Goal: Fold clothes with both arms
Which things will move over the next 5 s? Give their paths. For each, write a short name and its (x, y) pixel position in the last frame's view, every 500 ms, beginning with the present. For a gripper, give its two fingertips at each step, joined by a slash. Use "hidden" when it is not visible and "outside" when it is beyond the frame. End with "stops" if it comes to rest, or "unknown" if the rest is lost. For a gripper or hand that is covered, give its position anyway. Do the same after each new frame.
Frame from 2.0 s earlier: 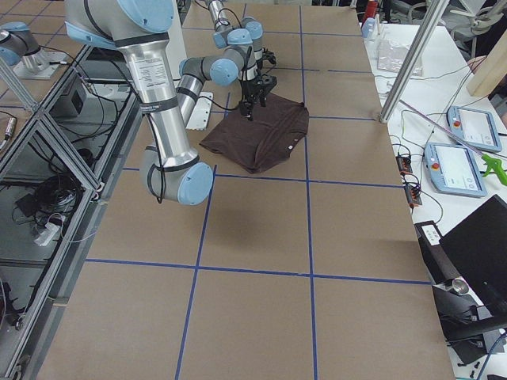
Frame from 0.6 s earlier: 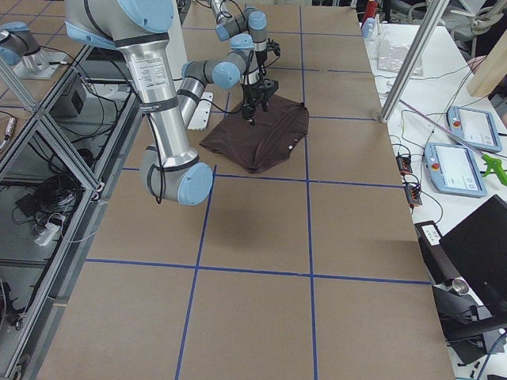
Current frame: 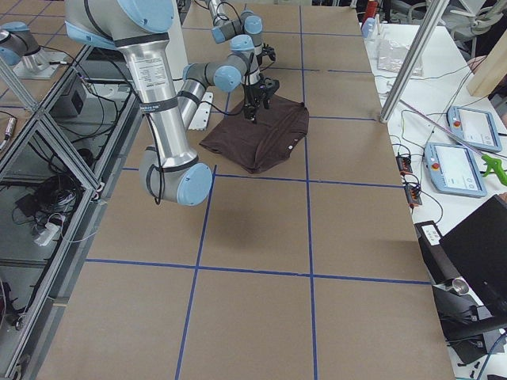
dark brown shirt: (259, 132) (259, 132) (259, 132) (259, 132) (259, 131) (265, 128) (278, 123) (290, 118) (297, 117) stops
robot's left gripper: (254, 84)/(256, 88) (253, 87)/(256, 91) (254, 87)/(256, 92) (254, 88)/(256, 92) (255, 90)/(256, 92) (257, 88)/(257, 88) (284, 79)/(284, 80) (322, 86)/(322, 86) (336, 87)/(337, 88) (326, 78)/(330, 81) (316, 74)/(319, 76)
robot's right gripper: (267, 110)/(255, 123) (268, 111)/(257, 125) (269, 112)/(258, 125) (269, 112)/(258, 125) (269, 112)/(258, 125) (269, 112)/(258, 126) (270, 113)/(259, 126) (271, 109)/(261, 123) (274, 107)/(265, 122) (266, 107)/(258, 121) (256, 113)/(255, 126)

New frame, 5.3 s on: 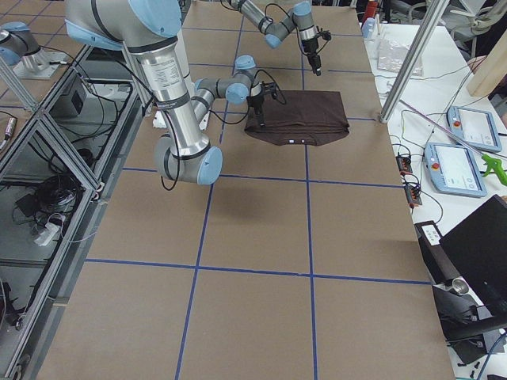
robot's right gripper: (260, 116)/(263, 128) (266, 123)/(270, 134) (269, 133)/(274, 144) (271, 125)/(275, 137) (287, 123)/(289, 134) (308, 135)/(312, 147) (293, 119)/(292, 134) (259, 119)/(253, 131) (251, 127)/(245, 137) (251, 128)/(250, 130) (255, 125)/(250, 133)

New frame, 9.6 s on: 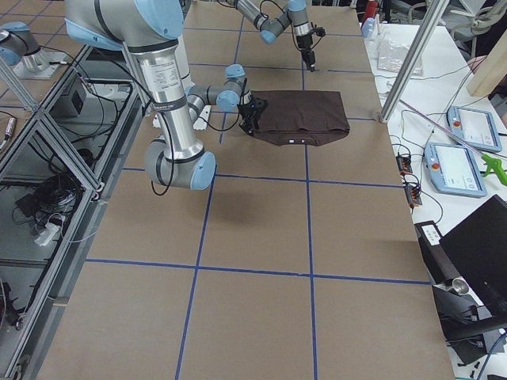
dark brown shirt: (298, 117) (295, 118) (292, 118) (290, 119) (288, 119) (287, 119) (287, 119) (288, 119) (290, 120) (292, 120) (295, 120)
robot's left gripper: (309, 70)/(312, 72) (309, 70)/(312, 72) (303, 71)/(307, 72) (270, 77)/(273, 77) (248, 86)/(251, 88) (242, 91)/(244, 93) (242, 92)/(243, 92) (239, 81)/(240, 82) (252, 72)/(252, 72) (280, 72)/(280, 73) (309, 83)/(309, 83)
robot's right gripper: (257, 129)/(252, 135) (255, 131)/(254, 132) (252, 129)/(251, 129) (244, 127)/(243, 127) (242, 126)/(242, 127) (242, 126)/(241, 126) (242, 125)/(241, 126) (236, 120)/(235, 120) (254, 110)/(254, 111) (284, 113)/(283, 114) (313, 123)/(313, 124)

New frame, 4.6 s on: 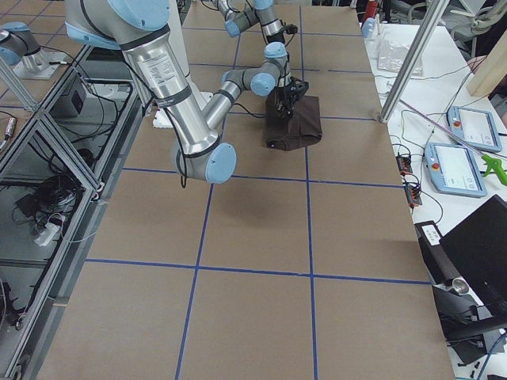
robot's left gripper: (287, 74)/(287, 74) (320, 81)/(320, 82) (324, 63)/(328, 68) (315, 47)/(314, 53) (315, 7)/(310, 14) outside outside/(282, 2) stops
robot's right gripper: (291, 115)/(290, 116) (323, 126)/(323, 127) (346, 120)/(341, 133) (348, 154)/(347, 172) (352, 196)/(356, 219) (320, 221)/(324, 247) (309, 225)/(313, 251) (304, 229)/(308, 255) (302, 231)/(305, 257) stops

